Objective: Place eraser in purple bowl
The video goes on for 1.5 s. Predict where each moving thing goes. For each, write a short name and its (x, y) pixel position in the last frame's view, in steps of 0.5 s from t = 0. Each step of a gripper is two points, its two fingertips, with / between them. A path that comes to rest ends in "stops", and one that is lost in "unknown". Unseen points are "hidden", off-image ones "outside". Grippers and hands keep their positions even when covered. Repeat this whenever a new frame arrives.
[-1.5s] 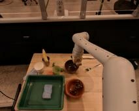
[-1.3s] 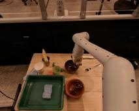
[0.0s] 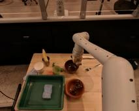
robot's right gripper: (77, 63)/(75, 64) (77, 63)/(75, 64) (80, 63)/(72, 65) (81, 63)/(69, 65)

